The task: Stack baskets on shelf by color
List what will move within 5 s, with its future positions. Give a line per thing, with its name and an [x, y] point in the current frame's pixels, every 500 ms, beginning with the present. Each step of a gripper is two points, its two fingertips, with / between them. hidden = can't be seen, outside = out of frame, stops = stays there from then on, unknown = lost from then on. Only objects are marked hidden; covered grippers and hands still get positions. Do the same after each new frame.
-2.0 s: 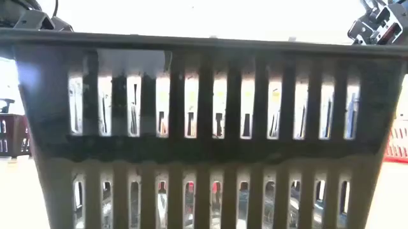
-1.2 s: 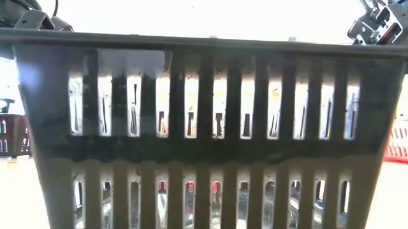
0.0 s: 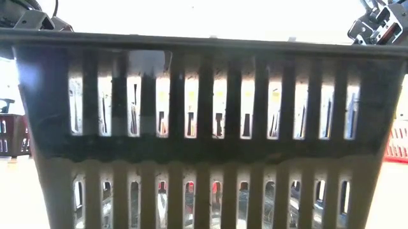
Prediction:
left gripper: [96, 64]/[89, 66] [96, 64]/[89, 66] [97, 56]/[91, 59] [97, 54]/[91, 56] [99, 47]/[93, 49] [105, 33]/[98, 35] [97, 18]/[91, 24] [80, 30]/[69, 36] [61, 61]/[42, 64] [47, 97]/[28, 98] [36, 121]/[25, 121]

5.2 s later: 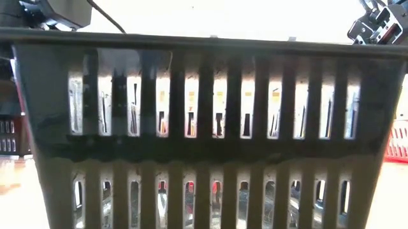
small black slotted basket: [9, 135] hidden [129, 27] [155, 31] hidden hidden hidden hidden hidden hidden hidden
left gripper: [33, 127]/[27, 127] [55, 77]/[50, 78] [109, 36]/[105, 37] [162, 28]/[158, 29] [171, 45]/[167, 46] [161, 67]/[157, 67] [162, 74]/[158, 74] [163, 81]/[159, 81] [164, 88]/[161, 88] [166, 77]/[161, 77] [165, 72]/[160, 72]

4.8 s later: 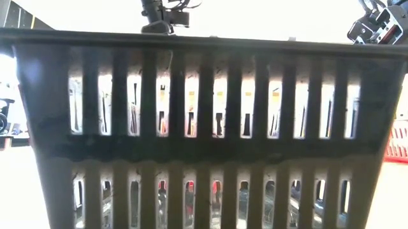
left gripper: [167, 70]/[162, 70] [163, 74]/[157, 74] [162, 75]/[153, 75] [165, 73]/[151, 73] [166, 63]/[148, 61] [166, 38]/[142, 32] [164, 16]/[136, 7] [155, 17]/[126, 2] [139, 31]/[100, 9] [141, 18]/[104, 11] [143, 5]/[108, 13]
right gripper: [338, 73]/[344, 76] [338, 73]/[344, 76] [338, 73]/[344, 76] [338, 73]/[344, 76] [338, 73]/[344, 76] [338, 73]/[344, 76] [337, 70]/[343, 73] [329, 49]/[335, 52] [321, 15]/[329, 18] [322, 22]/[349, 30] [324, 28]/[368, 42]

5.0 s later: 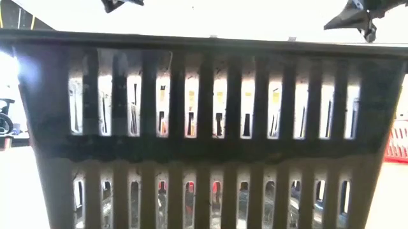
left gripper: [143, 5]/[108, 13] [157, 1]/[129, 6] [159, 0]/[130, 8] [158, 0]/[129, 9] [158, 0]/[129, 9] [158, 0]/[128, 9] stops
right gripper: [324, 28]/[368, 42] [341, 64]/[370, 68] [328, 99]/[354, 101] [315, 117]/[338, 119] [310, 127]/[328, 127] [314, 122]/[323, 122] [320, 101]/[326, 101] [325, 80]/[330, 80] [322, 56]/[326, 56] [301, 44]/[304, 44] [278, 30]/[280, 31]

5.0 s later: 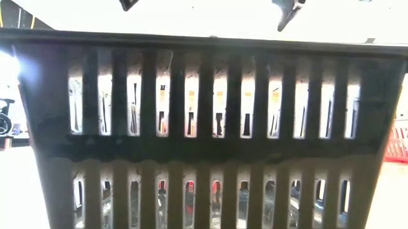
left gripper: [156, 0]/[126, 11] [155, 0]/[124, 12] [153, 0]/[122, 14] [152, 0]/[121, 15] [151, 0]/[121, 15] [152, 3]/[122, 17] [153, 10]/[126, 20] [154, 25]/[133, 30] [158, 59]/[136, 59] [162, 107]/[137, 107] [164, 136]/[145, 136]
right gripper: [278, 30]/[280, 31] [274, 45]/[277, 46] [271, 61]/[274, 61] [267, 73]/[272, 73] [264, 71]/[276, 71] [260, 56]/[278, 53] [256, 31]/[276, 20] [254, 10]/[276, 0] [256, 5]/[278, 0] stops

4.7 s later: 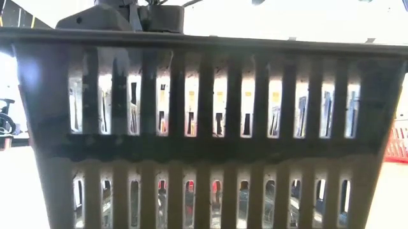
small red slotted basket: [189, 190] [189, 190] [183, 156] [185, 76] [206, 18] [210, 37] hidden hidden hidden hidden hidden
left gripper: [164, 130]/[139, 130] [163, 140]/[149, 140] [164, 112]/[158, 112] [176, 44]/[171, 45] [196, 14]/[193, 14] [202, 31]/[199, 32] [208, 54]/[204, 54] [210, 62]/[206, 63] [212, 67]/[208, 68] [213, 72]/[209, 73] [216, 72]/[208, 74]

